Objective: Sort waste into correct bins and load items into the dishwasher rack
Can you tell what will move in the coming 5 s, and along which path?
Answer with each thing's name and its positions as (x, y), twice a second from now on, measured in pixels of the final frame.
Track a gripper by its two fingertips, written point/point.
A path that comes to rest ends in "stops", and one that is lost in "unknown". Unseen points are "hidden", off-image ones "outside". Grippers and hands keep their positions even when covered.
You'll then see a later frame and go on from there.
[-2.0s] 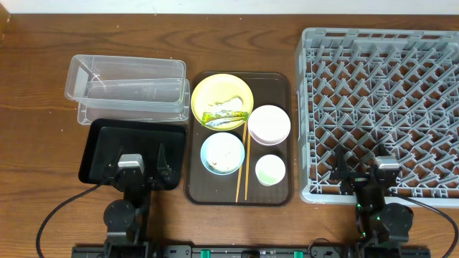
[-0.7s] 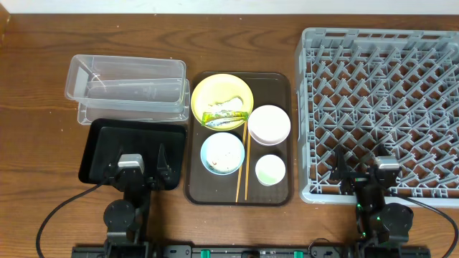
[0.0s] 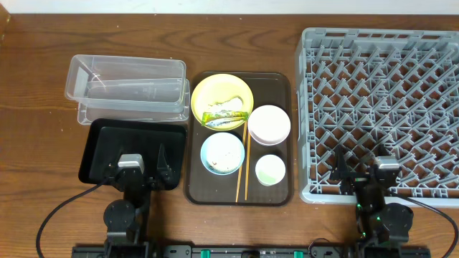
crumpled white tissue: (228, 105) (228, 105) (228, 105) (228, 105) (228, 105) (228, 105) (228, 105) (228, 105) (228, 105) (226, 98) (224, 92)
robot's left gripper: (124, 148)/(161, 146) (124, 148)/(161, 146) (124, 148)/(161, 146) (124, 148)/(161, 146) (124, 148)/(161, 146) (126, 152)/(163, 149) (129, 149)/(166, 146) (147, 136)/(181, 133) (188, 77)/(220, 89) (214, 93)/(239, 105) (224, 103)/(227, 104)
robot's right gripper: (338, 146)/(378, 146) (338, 146)/(378, 146) (338, 146)/(378, 146) (340, 146)/(379, 146) (344, 145)/(384, 147) (345, 145)/(384, 149) (351, 128)/(392, 134) (346, 125)/(386, 130) (345, 125)/(385, 130) stops

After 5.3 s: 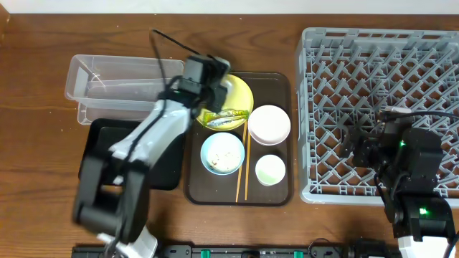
crumpled white tissue: (223, 87) hidden hidden (166, 102) (166, 102) (166, 102) (166, 102) hidden hidden (166, 102) (166, 102)
green-yellow snack wrapper: (225, 118) (226, 116) (226, 116) (226, 116) hidden hidden hidden hidden hidden (148, 89) (148, 89)
robot's left gripper: (216, 89)/(217, 90) (149, 74)/(166, 75) (200, 92)/(221, 105) (217, 110)/(233, 126) (218, 112)/(231, 124) (220, 108)/(221, 109) (165, 71)/(166, 71) (136, 79)/(159, 79) (186, 121)/(214, 120) (228, 149)/(248, 150) (239, 155)/(250, 157)

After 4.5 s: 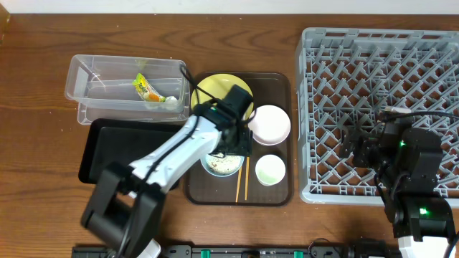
light blue bowl: (222, 155) (222, 155) (219, 154) (199, 149) (169, 141) (163, 144) (155, 139) (153, 138) (152, 138) (157, 139) (181, 146)
leftover rice: (224, 156) (224, 156) (221, 156) (199, 151) (166, 144) (154, 155) (152, 162) stops
robot's left gripper: (228, 149)/(248, 150) (239, 155)/(250, 157) (244, 159)/(245, 159) (224, 151)/(225, 151) (182, 131)/(183, 131) (165, 139)/(165, 138) (145, 129)/(145, 129) (144, 130)/(144, 130) (145, 131)/(145, 131) (146, 133)/(145, 133) (185, 143)/(185, 143)

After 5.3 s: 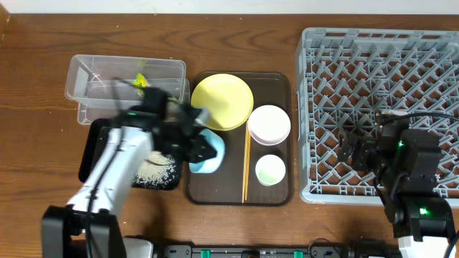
light blue bowl: (205, 151) (219, 168) (224, 162) stops
whitish-green cup: (270, 170) (270, 170) (270, 170) (267, 173) (247, 115) (263, 106) (273, 116) (274, 116) (293, 102) (360, 110) (393, 136)
robot's left gripper: (215, 154)/(215, 154) (219, 160)/(234, 167) (238, 150)/(258, 160) (257, 169)/(258, 169) (236, 114)/(237, 114) (254, 109)/(254, 109) (264, 119)/(264, 119) (265, 122)/(268, 119) (216, 119)/(236, 114) (148, 125)/(176, 116) (143, 126)/(172, 117)
robot's right gripper: (340, 132)/(379, 135) (340, 132)/(379, 135) (340, 132)/(379, 135) (340, 134)/(378, 137) (328, 132)/(364, 130) (287, 137)/(306, 116) (273, 135)/(279, 105) (274, 129)/(276, 112) (288, 109)/(300, 100) (363, 113)/(385, 117) (390, 143)/(413, 151)

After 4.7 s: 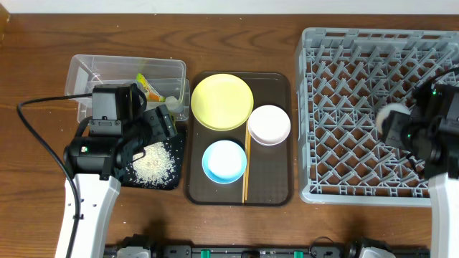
pale pink bowl: (269, 125) (269, 125) (269, 125) (269, 125) (269, 125) (267, 125) (272, 111) (303, 76) (362, 31) (351, 39) (331, 57)
whitish-green cup: (393, 119) (392, 148) (390, 145) (388, 143) (386, 140) hidden hidden (386, 140) (386, 140) hidden hidden
robot's left gripper: (144, 126)/(172, 117) (143, 126)/(172, 117) (143, 129)/(172, 119) (142, 135)/(171, 125) (140, 145)/(170, 135) stops
robot's right gripper: (389, 126)/(413, 133) (384, 146)/(407, 153) (381, 125)/(421, 140) (342, 106)/(375, 110) (267, 103)/(288, 89) (271, 117)/(285, 107) (281, 113)/(281, 113) (334, 40)/(334, 40) (386, 18)/(386, 18) (356, 43)/(356, 43) (334, 61)/(350, 57)

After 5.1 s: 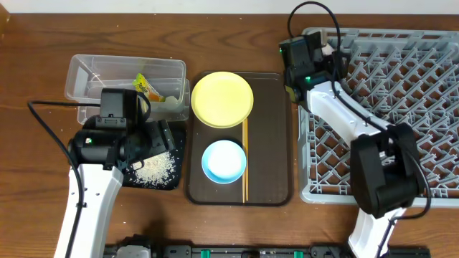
light blue bowl: (224, 162) (224, 162) (224, 162) (225, 162) (248, 148) (336, 88) (417, 33) (393, 46) hidden hidden hidden
pale pink bowl: (327, 60) hidden (326, 78) stops
robot's left gripper: (140, 147)/(170, 137) (140, 147)/(170, 137) (136, 151)/(166, 140) (129, 154)/(159, 142) stops
robot's right gripper: (329, 62)/(350, 57) (299, 74)/(327, 64) (252, 123)/(274, 112) (237, 160)/(246, 155) (255, 140)/(255, 140) (367, 33)/(367, 33) (430, 36)/(430, 36) (400, 47)/(400, 47) (366, 69)/(384, 67) (348, 64)/(378, 64) (265, 130)/(285, 125)

